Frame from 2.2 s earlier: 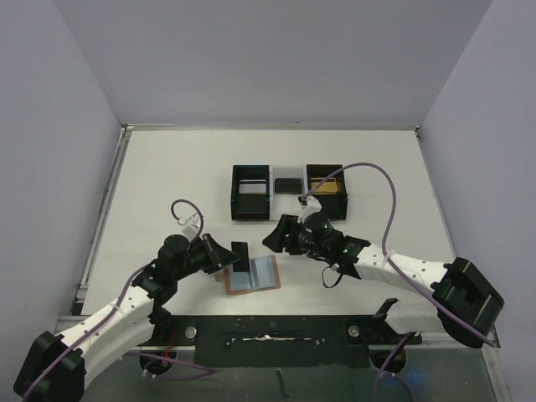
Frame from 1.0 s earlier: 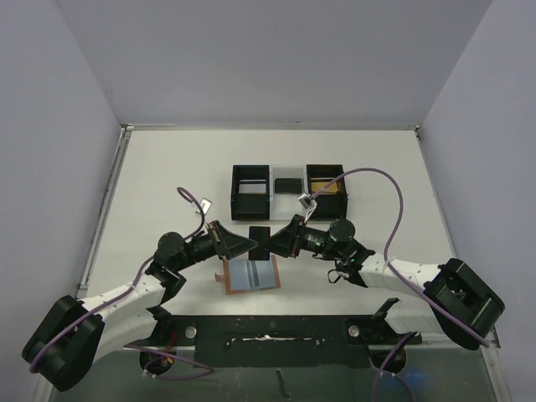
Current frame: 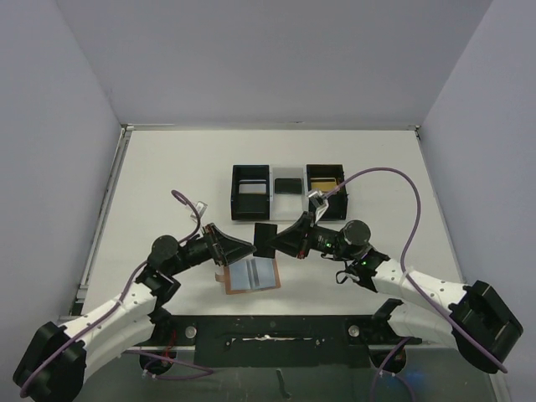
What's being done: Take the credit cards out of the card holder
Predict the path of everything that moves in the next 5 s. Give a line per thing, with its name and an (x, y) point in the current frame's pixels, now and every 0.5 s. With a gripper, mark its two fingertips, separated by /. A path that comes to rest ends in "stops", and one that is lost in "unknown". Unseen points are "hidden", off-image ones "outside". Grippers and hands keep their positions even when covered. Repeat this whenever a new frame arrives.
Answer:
black card: (265, 240) (288, 206) hidden hidden hidden hidden hidden hidden hidden hidden (287, 186)
robot's left gripper: (253, 245)/(256, 248) (227, 228)/(240, 229) (206, 232)/(225, 231) (203, 230)/(222, 231) (199, 227)/(219, 227) (198, 226)/(218, 227) (198, 226)/(218, 227) (200, 228)/(220, 229) (203, 229)/(223, 230) (210, 231)/(229, 233) (232, 257)/(245, 256)
robot's right gripper: (266, 242)/(266, 242) (288, 213)/(288, 213) (296, 190)/(296, 190) (288, 184)/(288, 184) (287, 184)/(287, 184) (286, 181)/(286, 181) (290, 181)/(290, 177) (288, 185)/(290, 175) (286, 189)/(289, 179) (285, 180)/(291, 168) (283, 205)/(293, 202)

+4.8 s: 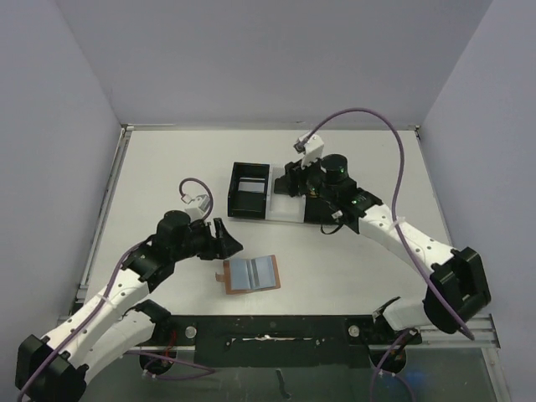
brown card holder with blue sleeves: (251, 275) (251, 275) (252, 275) (253, 275) (253, 275) (253, 275) (253, 275) (258, 276) (264, 276) stops
robot's left gripper: (229, 246)/(242, 246) (231, 268)/(246, 266) (224, 276)/(230, 275) (225, 276)/(230, 275) (227, 276)/(230, 275) (227, 275)/(231, 275) (228, 276)/(231, 276) (231, 276)/(234, 276) (240, 272)/(243, 271) (227, 266)/(236, 263) (243, 263)/(250, 262)
robot's right gripper: (281, 177)/(294, 170) (269, 240)/(279, 239) (259, 256)/(268, 256) (263, 267)/(271, 267) (261, 262)/(271, 261) (260, 264)/(267, 263) (258, 265)/(263, 265) (252, 263)/(256, 263) (243, 265)/(247, 264) (247, 264)/(253, 264) (258, 271)/(264, 272)

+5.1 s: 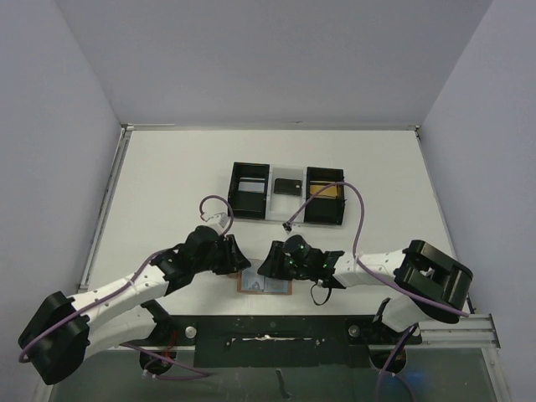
silver card: (253, 276) (253, 276) (253, 276) (254, 276) (256, 276) (259, 276) (260, 276) (261, 276) (262, 275) stops
robot's left gripper: (244, 265)/(250, 264) (244, 275)/(246, 275) (244, 274)/(245, 274) (244, 275)/(246, 274) (244, 275)/(246, 275) (243, 274)/(246, 274) (255, 265)/(262, 265) (254, 277)/(256, 277) stops

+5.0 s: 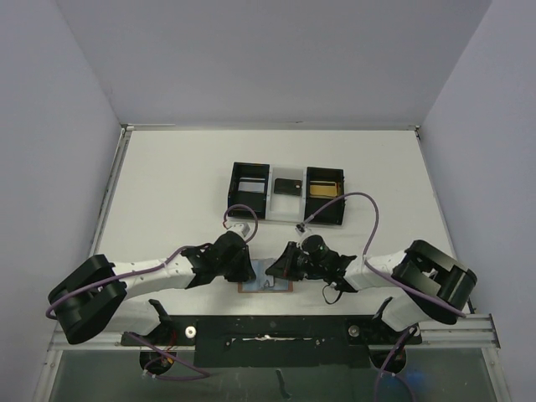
silver card: (265, 275) (282, 257) (289, 246) (290, 239) (283, 220) (250, 173) hidden hidden hidden hidden hidden
robot's left gripper: (255, 277)/(255, 277) (245, 272)/(249, 272) (267, 265)/(273, 265) (250, 269)/(255, 269) (215, 229)/(227, 224) (185, 219)/(203, 213) (177, 217)/(196, 211) (175, 217)/(195, 210) (175, 217)/(195, 210) (178, 218)/(197, 212) (181, 218)/(200, 213)
robot's right gripper: (267, 272)/(267, 272) (281, 256)/(281, 256) (289, 245)/(289, 245) (292, 242)/(292, 242) (285, 222)/(285, 222) (250, 178)/(250, 178) (244, 184)/(244, 184) (249, 184)/(249, 184) (250, 181)/(250, 181) (250, 181)/(251, 177) (251, 185)/(253, 174)

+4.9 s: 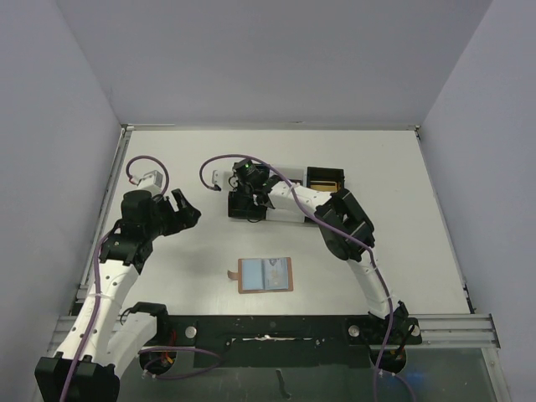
silver card: hidden hidden hidden hidden (253, 179) (253, 179) (253, 182) (254, 186) stops
robot's left gripper: (180, 218)/(199, 213) (182, 218)/(201, 213) (183, 219)/(202, 213) (184, 218)/(202, 213) (184, 218)/(202, 213) (186, 219)/(204, 213) (186, 219)/(205, 214) (186, 219)/(205, 214) (189, 220)/(206, 215) (235, 238)/(248, 238) (256, 261)/(265, 260)
robot's right gripper: (251, 185)/(252, 175) (252, 187)/(255, 173) (251, 189)/(255, 171) (248, 182)/(255, 164) (246, 172)/(260, 156) (280, 180)/(301, 177) (295, 188)/(313, 189) (299, 199)/(309, 199) (304, 206)/(312, 206) (301, 211)/(321, 212) (288, 251)/(294, 252)

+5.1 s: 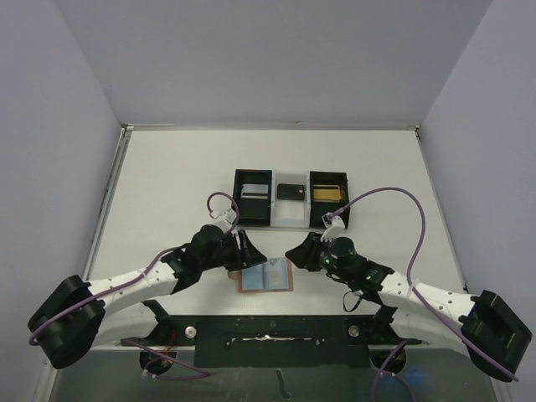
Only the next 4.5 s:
robot's left gripper: (257, 261)/(266, 259) (263, 265)/(270, 263) (262, 272)/(267, 271) (263, 272)/(267, 270) (262, 272)/(267, 270) (263, 272)/(266, 271) (263, 272)/(263, 272) stops
robot's right gripper: (286, 254)/(291, 254) (279, 268)/(283, 269) (282, 271)/(284, 271) (284, 270)/(286, 270) (278, 269)/(281, 270) (277, 269)/(279, 269) (277, 268)/(279, 269) (278, 269)/(280, 269) (269, 268)/(273, 269) (269, 267)/(273, 268)

